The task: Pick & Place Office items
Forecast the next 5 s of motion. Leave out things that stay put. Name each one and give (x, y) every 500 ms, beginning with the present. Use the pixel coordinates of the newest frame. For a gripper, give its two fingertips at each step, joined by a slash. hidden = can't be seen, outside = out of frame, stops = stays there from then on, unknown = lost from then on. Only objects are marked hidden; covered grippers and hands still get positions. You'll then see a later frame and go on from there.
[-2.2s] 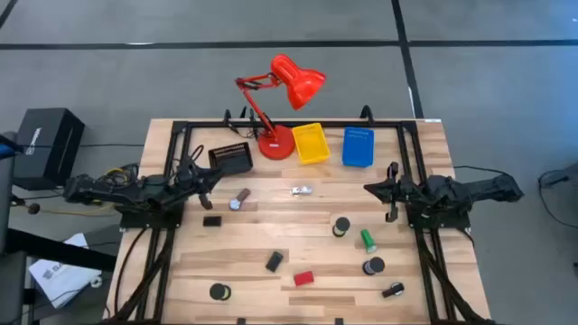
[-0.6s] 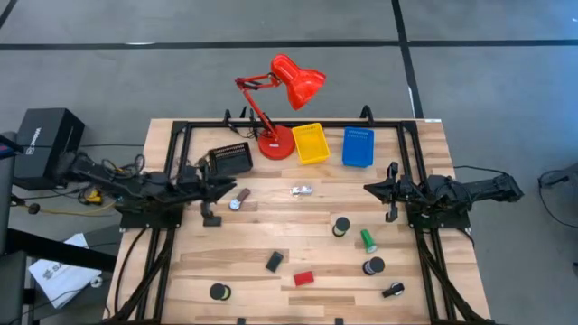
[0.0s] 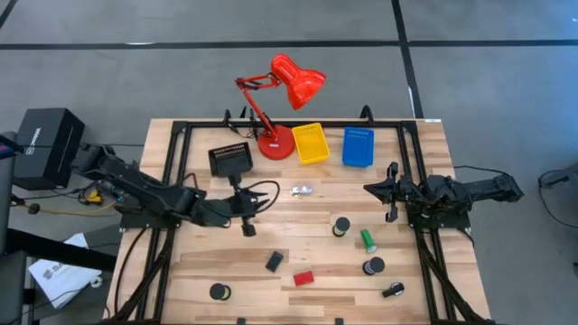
small brown and silver flashlight: hidden hidden hidden hidden (239, 199) (239, 197) (238, 188) (237, 172) (237, 156) stops
robot's left gripper: (268, 194)/(269, 198) (272, 196)/(273, 201) (270, 185)/(272, 189) (249, 189)/(253, 196) (238, 195)/(244, 202) (237, 197)/(240, 200) (254, 196)/(254, 198) (248, 163)/(250, 164) (234, 155)/(235, 156) (229, 157)/(230, 158) (230, 159)/(233, 162)

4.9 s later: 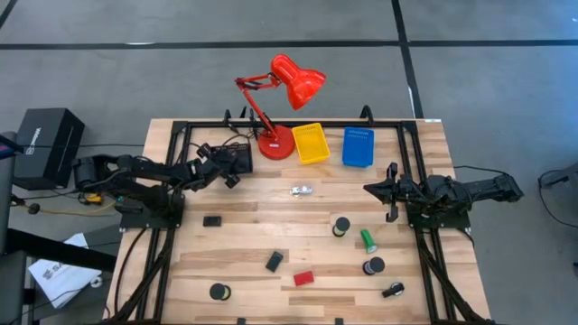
robot's left gripper: (229, 158)/(232, 161) (232, 160)/(232, 161) (229, 158)/(233, 162) (230, 153)/(238, 160) (240, 149)/(247, 155) (255, 182)/(257, 189) (256, 195)/(258, 201) (256, 189)/(258, 194) (256, 189)/(258, 194) (257, 189)/(259, 194) (257, 182)/(259, 187)
robot's right gripper: (364, 186)/(364, 186) (364, 186)/(364, 186) (364, 186)/(364, 186) (364, 186)/(364, 186) (364, 187)/(364, 187) (364, 189)/(364, 189) (364, 195)/(364, 195) (365, 201)/(365, 201) (366, 199)/(366, 199) (365, 187)/(365, 187) (365, 198)/(364, 195)

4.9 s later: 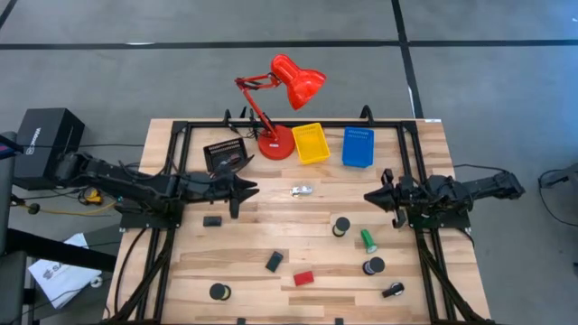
robot's left gripper: (257, 183)/(259, 188) (257, 182)/(259, 187) (257, 183)/(259, 188) (257, 182)/(259, 187) (257, 173)/(259, 178) stops
robot's right gripper: (365, 197)/(364, 196) (365, 204)/(362, 197) (361, 213)/(358, 201) (339, 222)/(336, 209) (325, 231)/(322, 216) (329, 232)/(327, 217) (330, 232)/(328, 217) (331, 232)/(329, 217) (330, 228)/(329, 216) stops

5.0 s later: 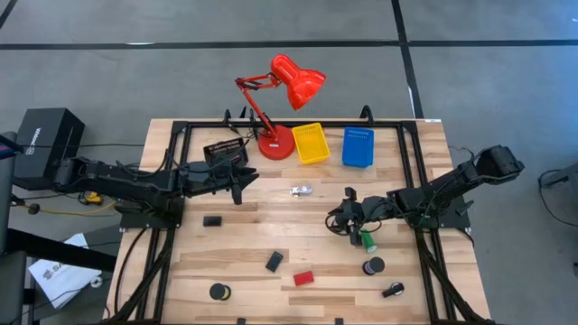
hourglass with green sand: (340, 223) (340, 223) (339, 223) (336, 223) (335, 223) (334, 222) (332, 218) (331, 215) (328, 212) (318, 217) (316, 218)
robot's left gripper: (256, 170)/(259, 174) (256, 170)/(259, 174) (256, 170)/(259, 174) (256, 170)/(259, 174) (256, 170)/(259, 174) (256, 170)/(259, 174) (256, 170)/(259, 174) (257, 171)/(259, 176) (261, 186)/(261, 192) (260, 179)/(261, 184) (260, 178)/(261, 184)
robot's right gripper: (329, 226)/(328, 215) (330, 228)/(329, 214) (331, 227)/(330, 216) (328, 228)/(327, 214) (328, 227)/(327, 215) (328, 227)/(327, 214) (328, 225)/(327, 212) (323, 216)/(324, 204) (323, 212)/(324, 200) (323, 209)/(324, 201) (324, 217)/(324, 205)

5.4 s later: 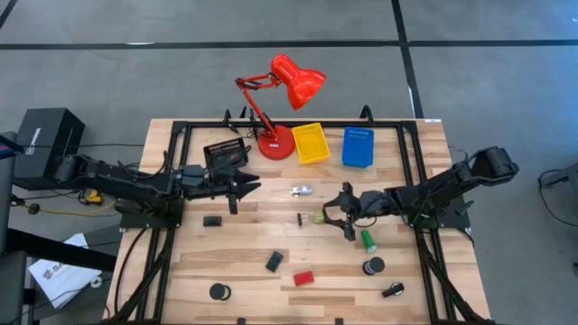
hourglass with green sand: (313, 218) (313, 219) (313, 221) (313, 222) (313, 223) (313, 222) (312, 222) (311, 217) (316, 189) (320, 159) hidden
robot's right gripper: (323, 222)/(323, 207) (318, 224)/(318, 209) (312, 230)/(311, 216) (318, 230)/(318, 215) (320, 232)/(319, 217) (319, 229)/(319, 217) (319, 227)/(319, 216) (322, 223)/(320, 212) (329, 191)/(325, 179) (329, 157)/(326, 145) (328, 150)/(328, 138)

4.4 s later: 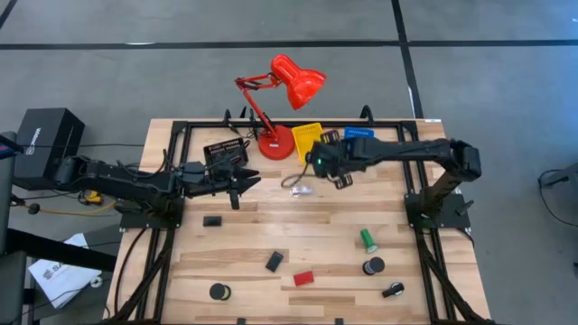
yellow basket: (311, 144) (311, 144) (311, 147) (312, 151) (316, 161) (319, 173) (323, 185) stops
robot's right gripper: (330, 162)/(327, 151) (329, 149)/(328, 138) (327, 151)/(327, 140) (327, 163)/(325, 151) (342, 175)/(337, 164) (340, 188)/(336, 177) (344, 194)/(337, 183) (349, 179)/(341, 169) (349, 175)/(339, 167) (353, 173)/(343, 167) (349, 175)/(337, 169)

